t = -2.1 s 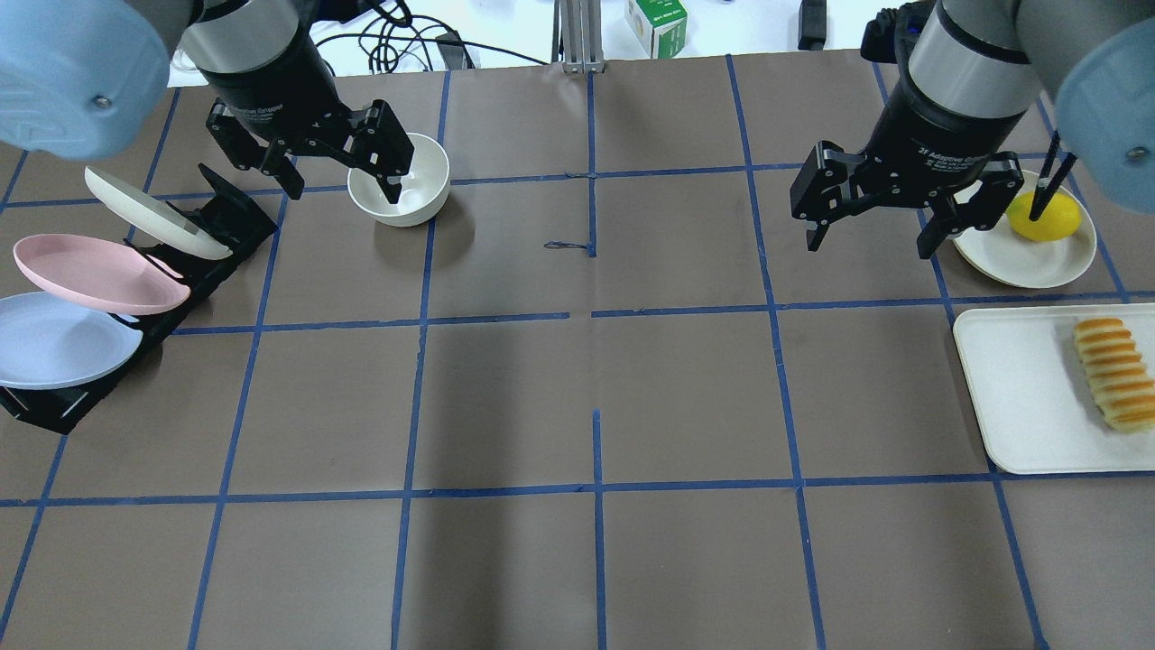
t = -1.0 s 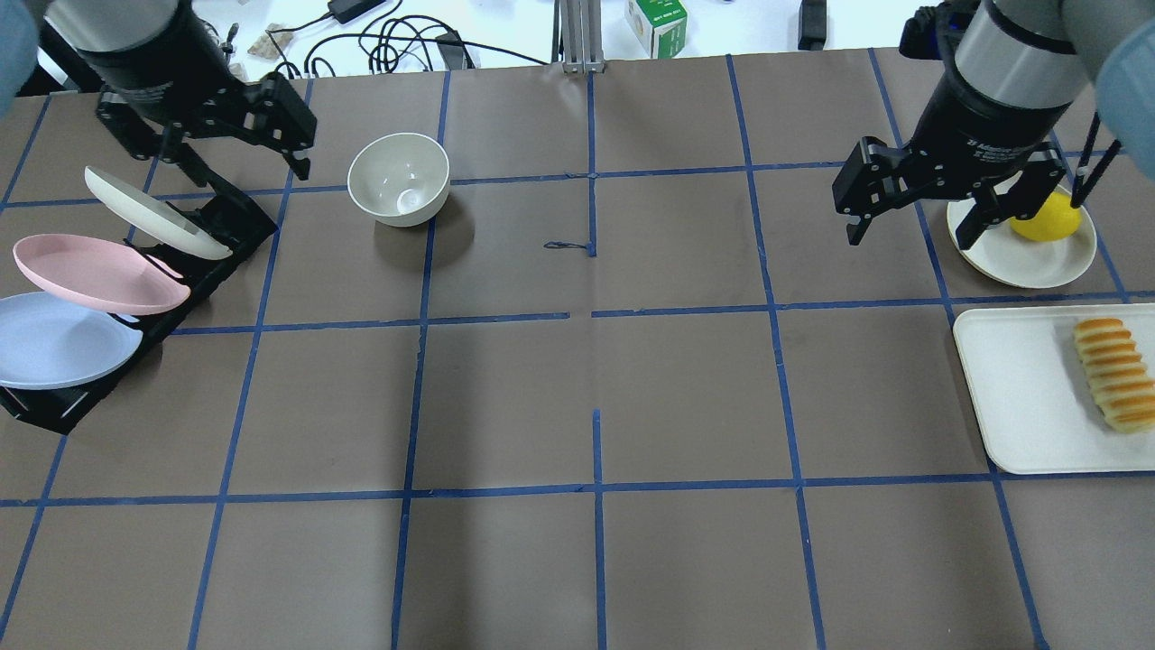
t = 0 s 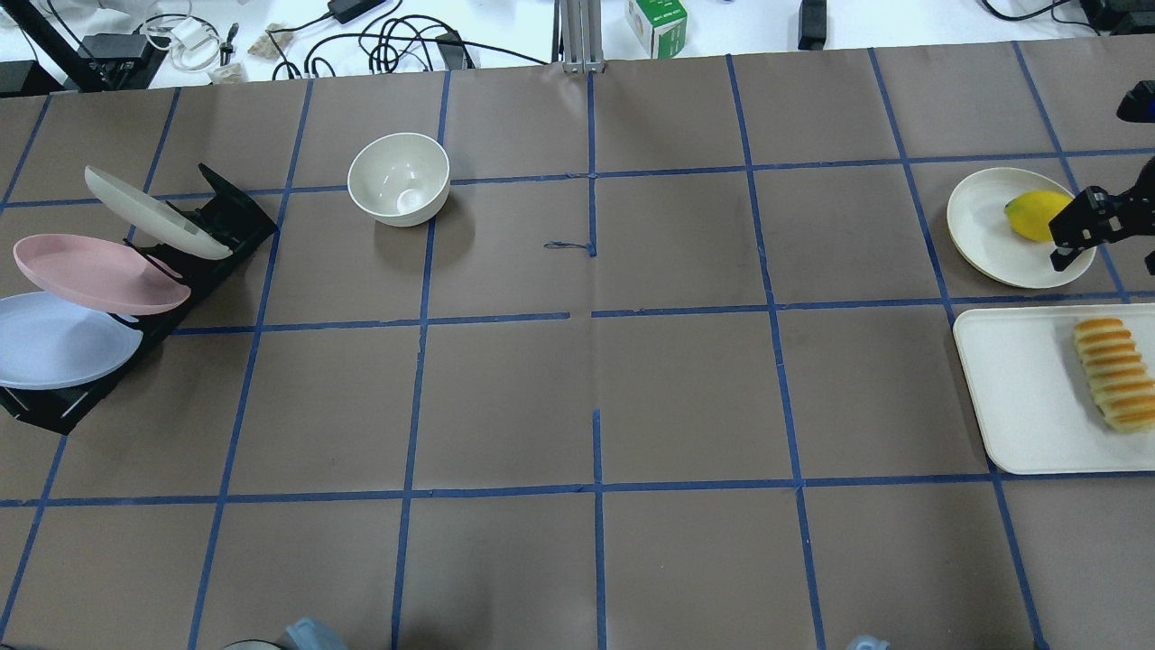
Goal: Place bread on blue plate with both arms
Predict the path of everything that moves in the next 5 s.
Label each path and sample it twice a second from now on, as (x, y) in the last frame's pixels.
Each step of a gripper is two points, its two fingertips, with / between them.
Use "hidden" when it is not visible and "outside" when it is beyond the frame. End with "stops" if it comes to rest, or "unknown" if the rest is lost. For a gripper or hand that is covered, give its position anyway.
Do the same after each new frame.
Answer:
blue plate: (54, 341) (54, 341) (54, 341) (49, 341) (41, 341) (24, 336) (20, 350) (118, 339) (265, 310) (412, 297) (558, 284)
ridged golden bread: (1115, 372) (1115, 372) (1115, 372) (1119, 373) (1124, 373) (1129, 363) (1101, 335) (1028, 318) (952, 319) (890, 328) (828, 337)
robot's left gripper: outside outside outside outside outside outside outside outside (203, 331)/(203, 331) (394, 290)/(394, 290) (503, 329)/(503, 329)
robot's right gripper: (1058, 265)/(1146, 269) (1105, 288)/outside (1086, 323)/outside (1083, 354)/outside (1098, 364)/(1136, 366) (1122, 350)/(1138, 351) (1091, 313)/(1100, 312) (1023, 290)/(1032, 289) (919, 290)/(928, 290) (841, 299)/(850, 299) (820, 302)/(829, 302)

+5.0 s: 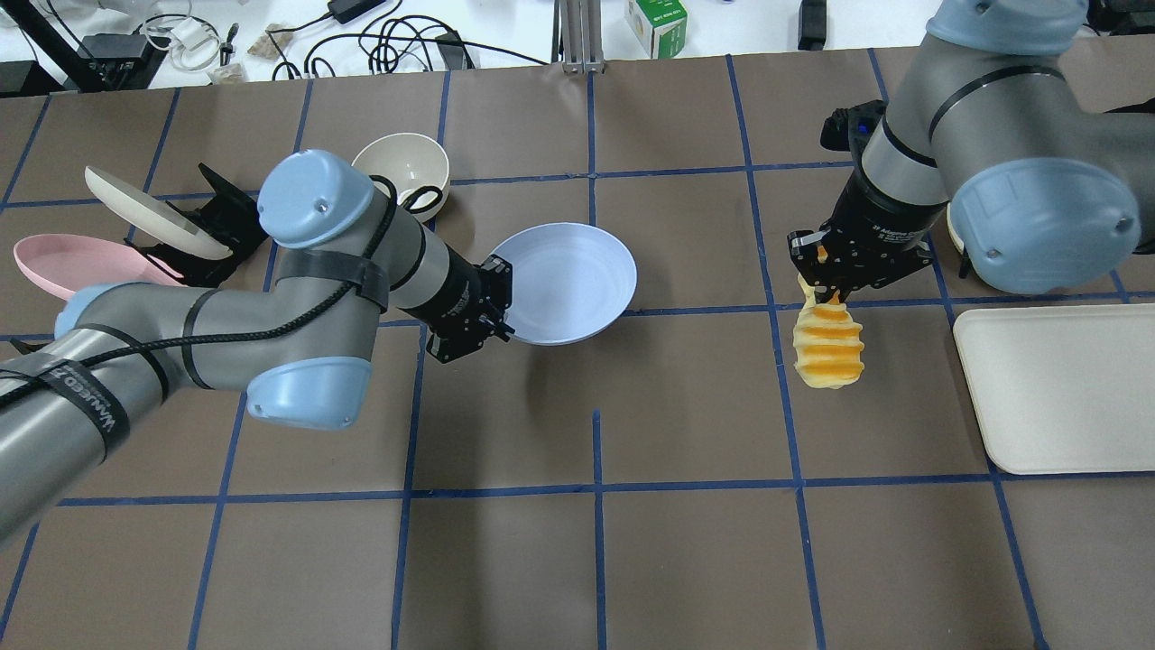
blue plate: (561, 283) (587, 304) (605, 318) stops
ridged golden bread: (827, 338) (798, 335) (756, 333) (682, 328) (631, 328) (616, 336) (601, 344) (599, 339) (599, 333) stops
robot's left gripper: (505, 330)/(505, 330) (546, 347)/(546, 347) (527, 347)/(542, 333) (427, 288)/(476, 258) (304, 263)/(392, 238) (292, 251)/(384, 240) (294, 247)/(385, 241) (286, 245)/(377, 240) stops
robot's right gripper: (820, 302)/(829, 303) (803, 304)/(812, 305) (765, 300)/(774, 301) (694, 299)/(702, 299) (614, 297)/(621, 297) (595, 307)/(602, 307) (595, 317)/(602, 317) (579, 317)/(609, 318) (564, 303)/(628, 305) (640, 254)/(714, 256) (761, 229)/(852, 229)

